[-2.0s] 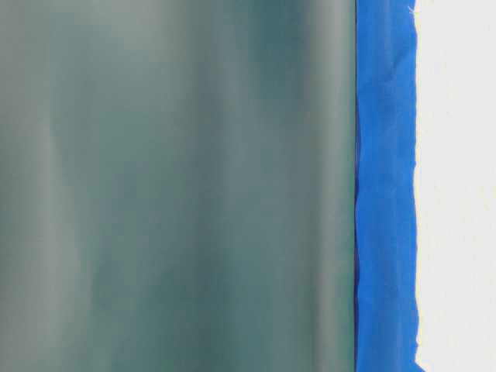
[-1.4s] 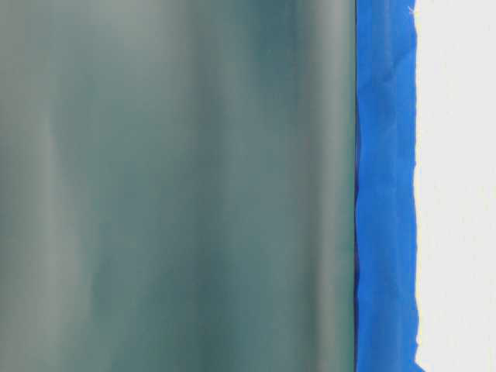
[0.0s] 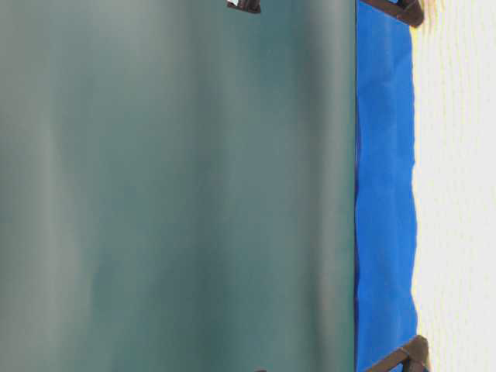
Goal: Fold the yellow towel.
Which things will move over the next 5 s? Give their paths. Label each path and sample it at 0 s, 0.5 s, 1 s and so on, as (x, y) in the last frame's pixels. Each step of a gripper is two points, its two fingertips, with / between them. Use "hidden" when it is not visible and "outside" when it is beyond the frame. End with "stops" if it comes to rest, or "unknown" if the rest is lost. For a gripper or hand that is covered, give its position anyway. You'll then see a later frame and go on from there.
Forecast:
yellow checked towel: (455, 186) (449, 185) (444, 183) (451, 180) (463, 181) (476, 184) (489, 186) stops
left gripper: (425, 339)/(422, 337) (415, 346)/(411, 343) (406, 352)/(401, 348) outside outside outside outside outside outside outside outside
right gripper: (421, 22)/(416, 26) (407, 19)/(402, 22) (393, 16)/(387, 19) outside outside outside outside outside outside outside outside

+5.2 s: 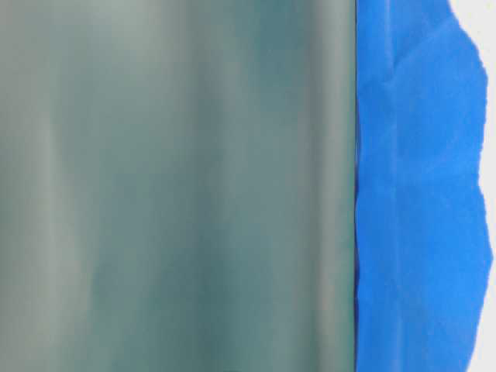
yellow checked towel: (487, 184) (445, 180) (425, 184) (412, 192) (403, 66) (395, 53) (410, 90) (424, 127) (439, 164) (437, 181) (445, 198)
left gripper: outside outside outside (366, 242)/(353, 234) (355, 12)/(343, 6) (360, 0)/(347, 0) (405, 60)/(397, 58) (451, 119)/(446, 117) (494, 178)/(494, 175) (490, 257)/(489, 231) (443, 318)/(435, 311)
right gripper: outside outside (336, 19)/(329, 23) (315, 103)/(310, 107) (295, 115)/(289, 118) (291, 113)/(286, 116) (309, 147)/(303, 151) (326, 181)/(321, 185) (343, 215)/(338, 219) (344, 208)/(338, 212) (332, 162)/(326, 166)

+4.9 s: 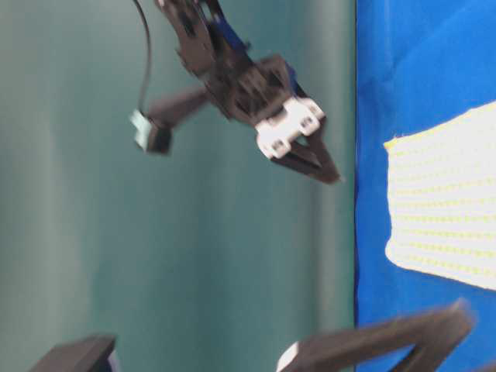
yellow checked towel: (445, 198) (445, 198) (445, 198) (445, 198) (444, 197) (444, 196) (439, 196) (432, 196) (425, 196) (438, 193) (463, 187)
left gripper: (470, 313)/(462, 305) (343, 338)/(335, 332) (332, 328)/(318, 311) (357, 250)/(353, 246) (374, 241)/(369, 237) (390, 232)/(386, 228) (386, 230)/(382, 226) (369, 234)/(364, 231) (351, 239)/(346, 235) (390, 247)/(385, 242) (463, 261)/(455, 257)
right gripper: (339, 178)/(332, 182) (306, 99)/(300, 104) (303, 100)/(295, 105) (343, 139)/(336, 143) (367, 144)/(361, 148) (391, 149)/(386, 154) (390, 150)/(386, 154) (373, 148)/(368, 152) (355, 146)/(350, 150) (381, 132)/(374, 136) (435, 111)/(426, 117)

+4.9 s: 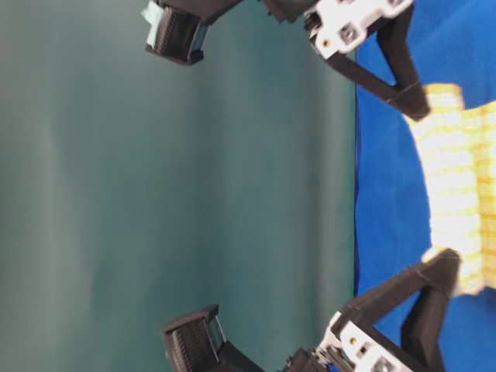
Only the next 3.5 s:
yellow checked towel: (460, 188) (474, 180) (475, 192) stops
left gripper: (456, 257)/(449, 251) (494, 282)/(483, 282) (494, 281)/(494, 276) (494, 304)/(494, 288) (412, 370)/(401, 363) outside outside outside
right gripper: (427, 113)/(419, 119) (471, 103)/(461, 111) (494, 101)/(493, 105) (494, 90)/(494, 105) (397, 5)/(377, 29) outside outside outside

